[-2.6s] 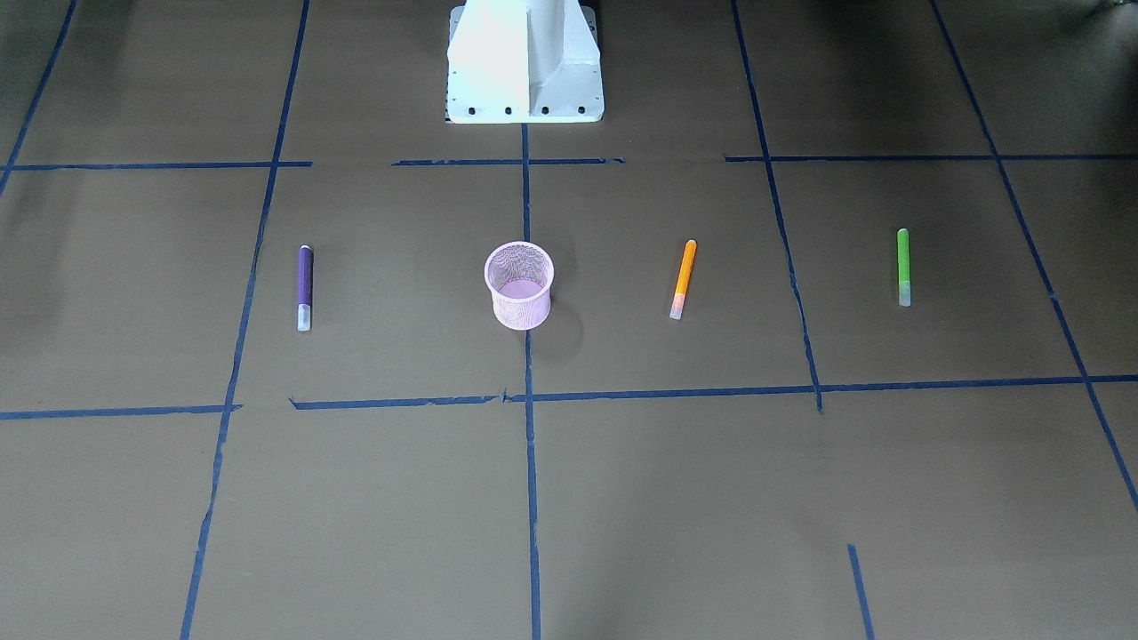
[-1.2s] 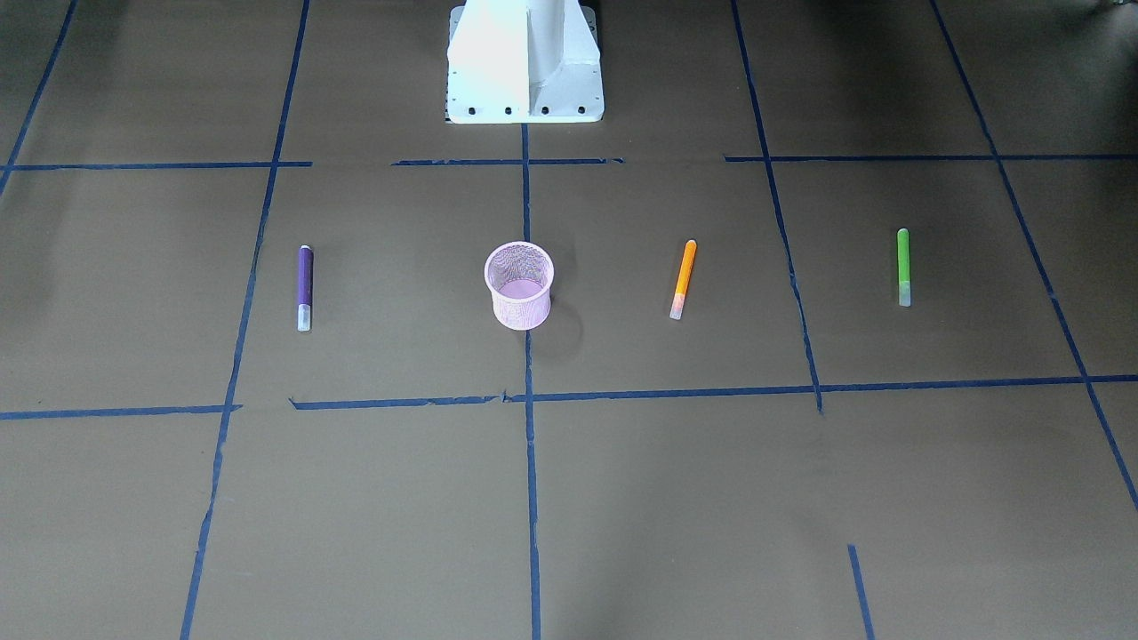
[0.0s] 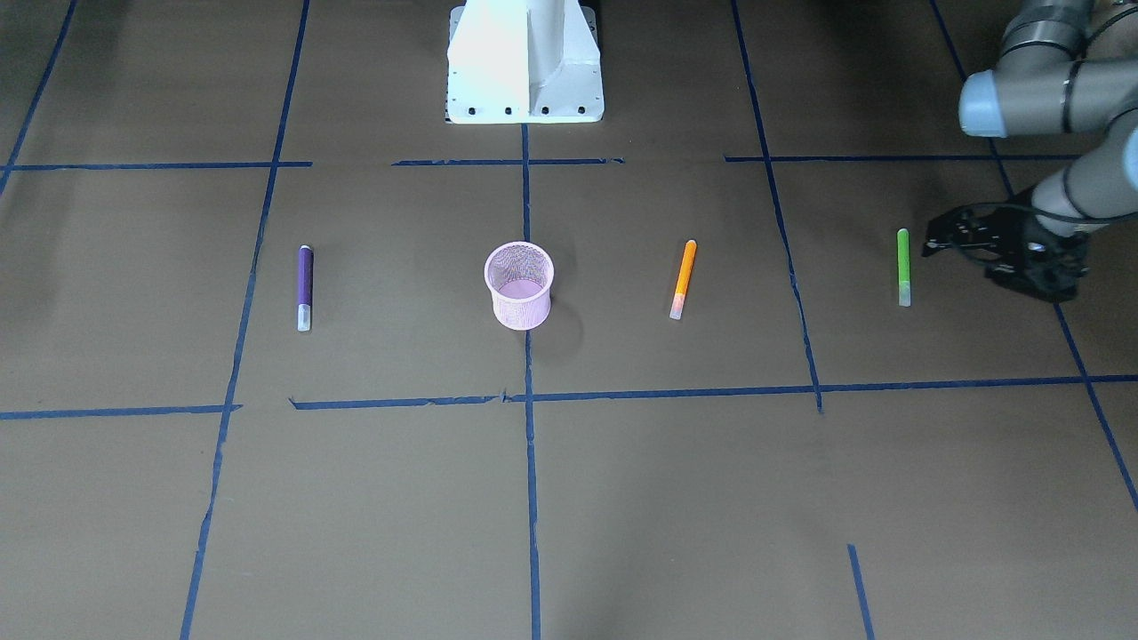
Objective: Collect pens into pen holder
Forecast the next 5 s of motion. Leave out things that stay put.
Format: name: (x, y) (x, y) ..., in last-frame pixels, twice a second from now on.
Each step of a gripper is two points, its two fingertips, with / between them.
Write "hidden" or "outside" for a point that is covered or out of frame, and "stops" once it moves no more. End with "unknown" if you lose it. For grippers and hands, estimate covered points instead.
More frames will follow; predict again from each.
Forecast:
green pen: (903, 267) (903, 267) (903, 267) (903, 267) (903, 267) (902, 270) (866, 279) (780, 277) (669, 259) (558, 240) (525, 237)
robot's left gripper: (990, 272)/(932, 252) (917, 288)/(864, 268) (922, 287)/(873, 271) (919, 282)/(881, 270) (916, 280)/(887, 271) (906, 278)/(895, 275) (878, 289)/(867, 284) (763, 288)/(752, 281) (614, 252)/(604, 243) (534, 244)/(523, 236) (526, 237)/(514, 231)

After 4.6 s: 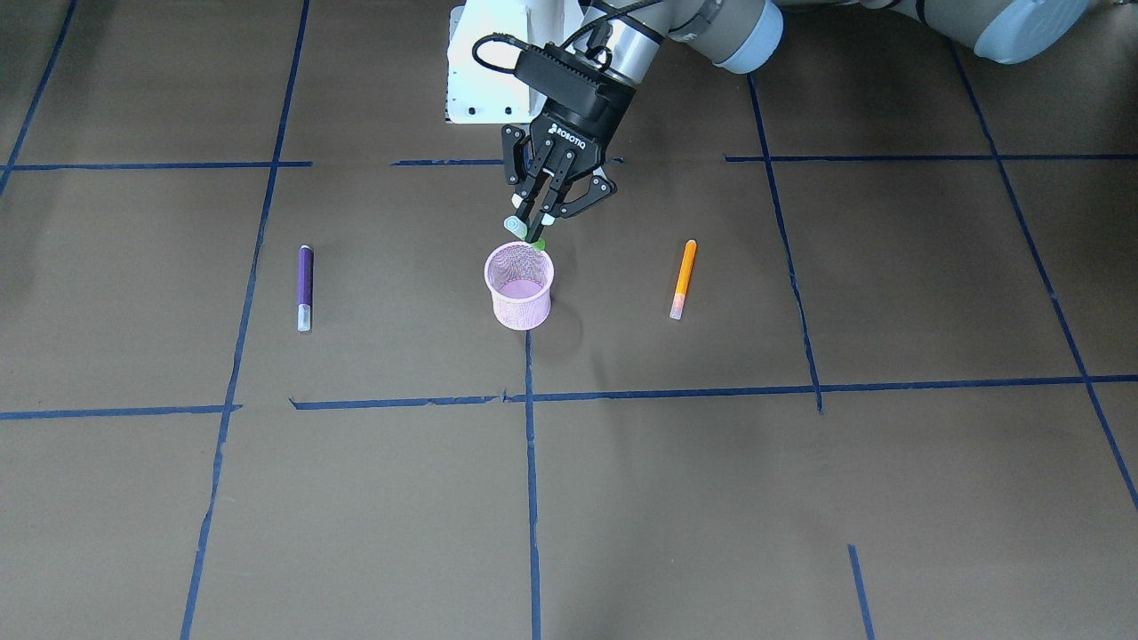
green pen: (526, 235) (525, 237) (523, 240) (523, 255) (524, 270) (524, 286) stops
robot's left gripper: (527, 241)/(515, 233) (526, 236)/(515, 230) (524, 244)/(512, 239) (524, 259)/(498, 247) (539, 252)/(477, 222) (585, 288)/(516, 262) (682, 322)/(611, 306) (713, 322)/(642, 309) (718, 325)/(647, 313) stops

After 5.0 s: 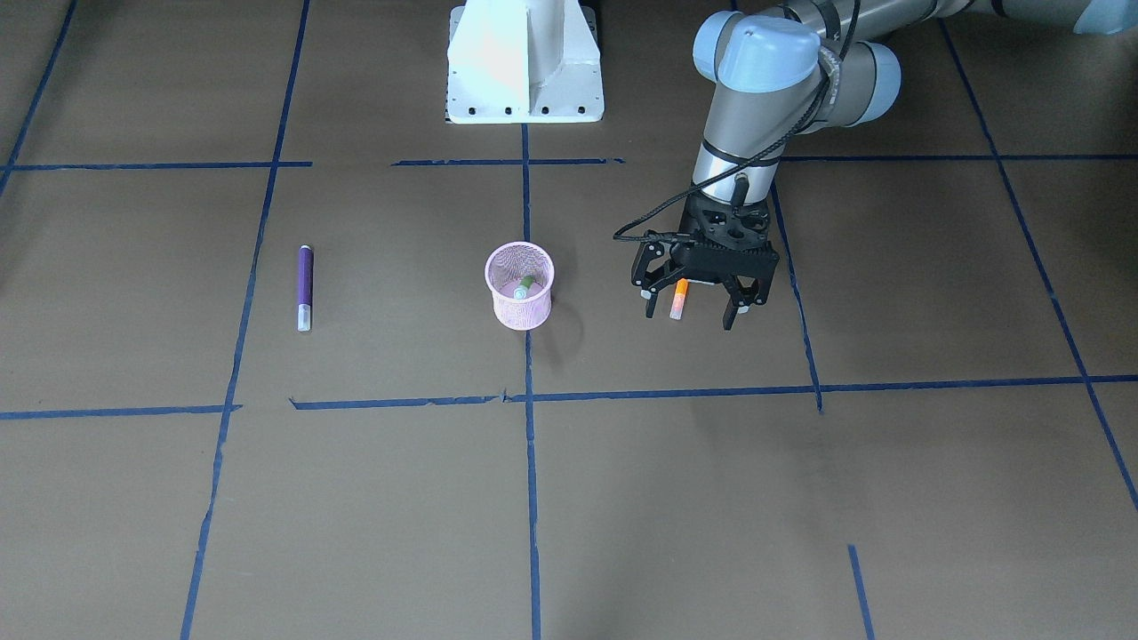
yellow pen: hidden hidden hidden hidden hidden hidden hidden (139, 356) (288, 312) (437, 267) (496, 262)
robot's left gripper: (722, 326)/(651, 314) (725, 326)/(655, 315) (727, 327)/(656, 316) (727, 325)/(656, 314) (726, 321)/(654, 309) (728, 318)/(655, 305) (744, 318)/(672, 307) (760, 318)/(690, 309) stops
robot's right gripper: outside outside outside outside outside outside outside (172, 361)/(159, 367) (357, 314)/(343, 322) (471, 259)/(458, 266) (511, 231)/(499, 237)

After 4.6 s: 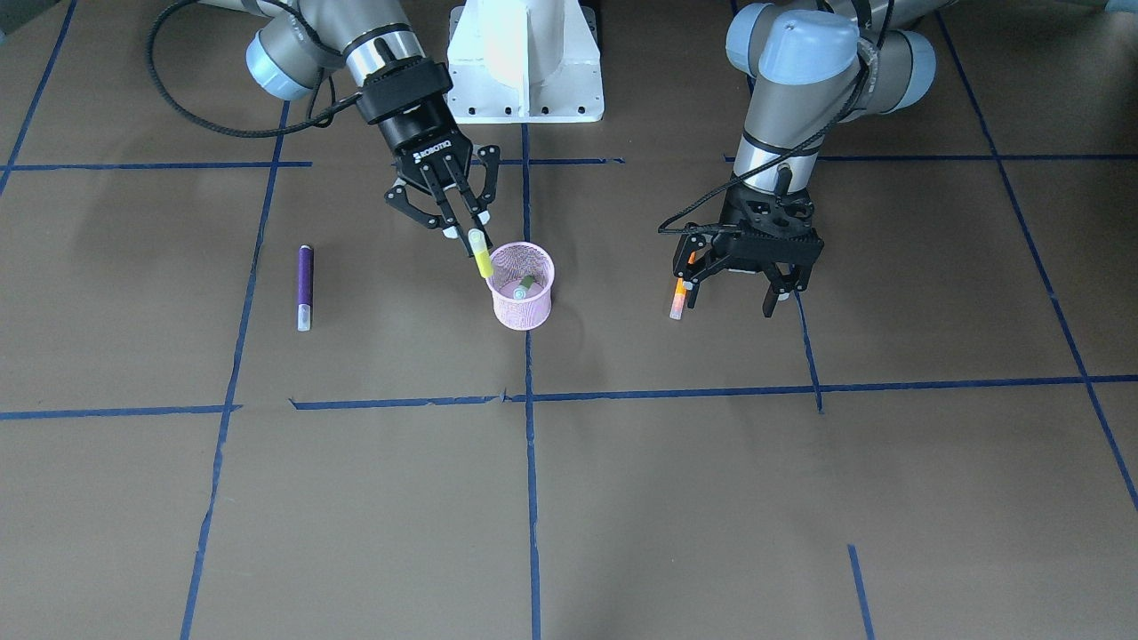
yellow pen: (480, 254) (503, 265) (519, 274) (517, 279) stops
robot's left gripper: (762, 314)/(692, 305) (766, 314)/(697, 306) (763, 314)/(694, 305) (749, 289)/(683, 281) (755, 267)/(694, 252) (734, 271)/(684, 254) (725, 286)/(667, 268) (715, 308)/(659, 289) (711, 311)/(667, 294) (702, 306)/(674, 295) (695, 300)/(668, 289)
robot's right gripper: (487, 250)/(475, 256) (516, 226)/(503, 232) (532, 211)/(485, 232) (513, 237)/(444, 266) (433, 291)/(357, 317) (355, 304)/(276, 328) (322, 304)/(243, 325) (302, 298)/(226, 319) (291, 296)/(216, 315) stops

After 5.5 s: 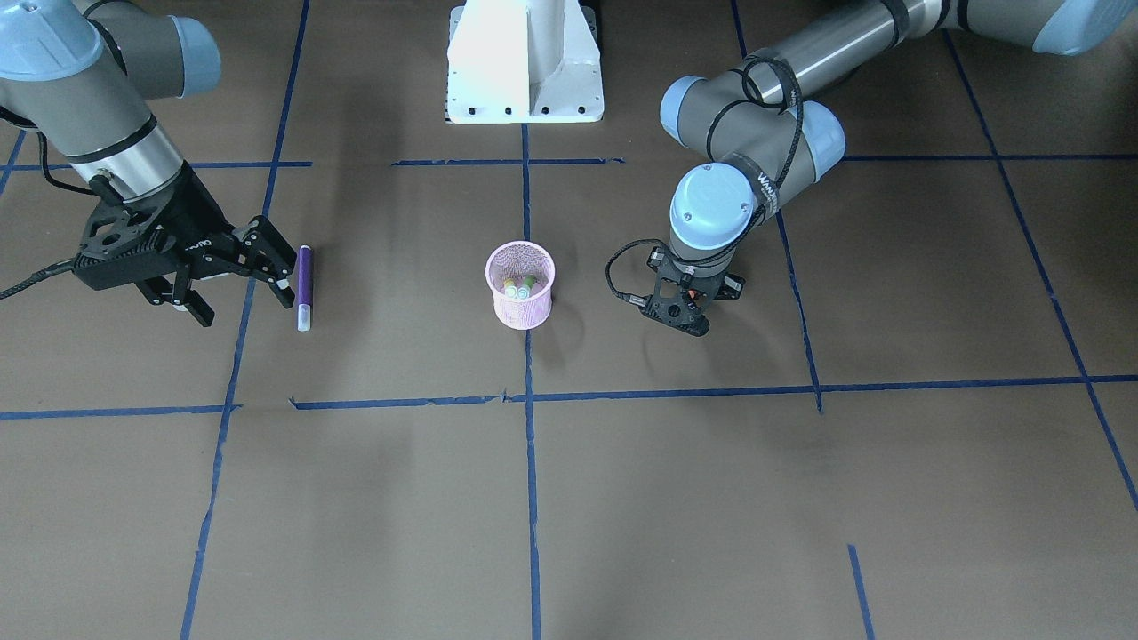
orange pen: (695, 286) (664, 268) (633, 250) (596, 234) (540, 222) (516, 222) (519, 233) (519, 264) (519, 284) stops
robot's left gripper: (695, 292)/(685, 288) (693, 283)/(683, 279) (656, 256)/(645, 251) (594, 248)/(582, 241) (520, 225)/(508, 219) (516, 221)/(503, 216) (522, 236)/(509, 231) (531, 250)/(506, 241) (556, 243)/(489, 218) (627, 285)/(561, 264) (712, 321)/(648, 301)
robot's right gripper: (289, 304)/(215, 322) (290, 304)/(216, 322) (287, 304)/(212, 322) (283, 305)/(207, 323) (281, 306)/(206, 324) (280, 307)/(205, 324) (279, 307)/(203, 324) (277, 308)/(201, 325) (266, 309)/(191, 322) (310, 280)/(238, 289) (325, 272)/(261, 283)

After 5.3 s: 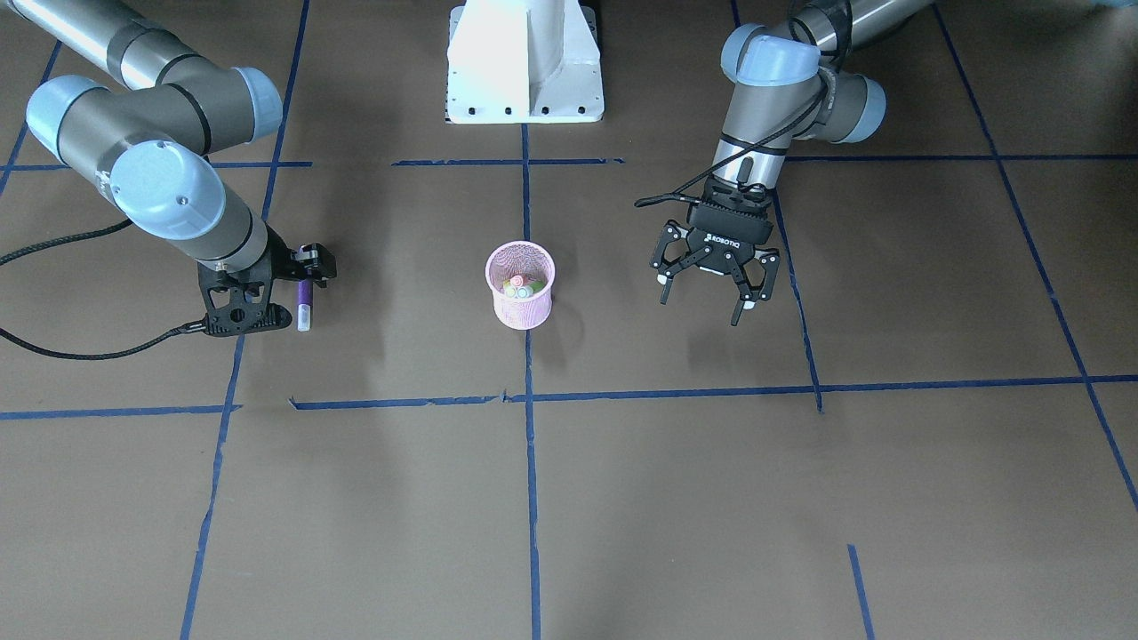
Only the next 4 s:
purple pen: (304, 288) (304, 288) (304, 288) (307, 287) (312, 285) (317, 283) (374, 273) (440, 262) (500, 252)
robot's right gripper: (323, 282)/(261, 291) (326, 286)/(275, 292) (326, 285)/(283, 290) (322, 286)/(288, 290) (315, 288)/(297, 290) (321, 284)/(309, 286) (398, 275)/(385, 277) (481, 257)/(467, 259) (520, 244)/(506, 246)

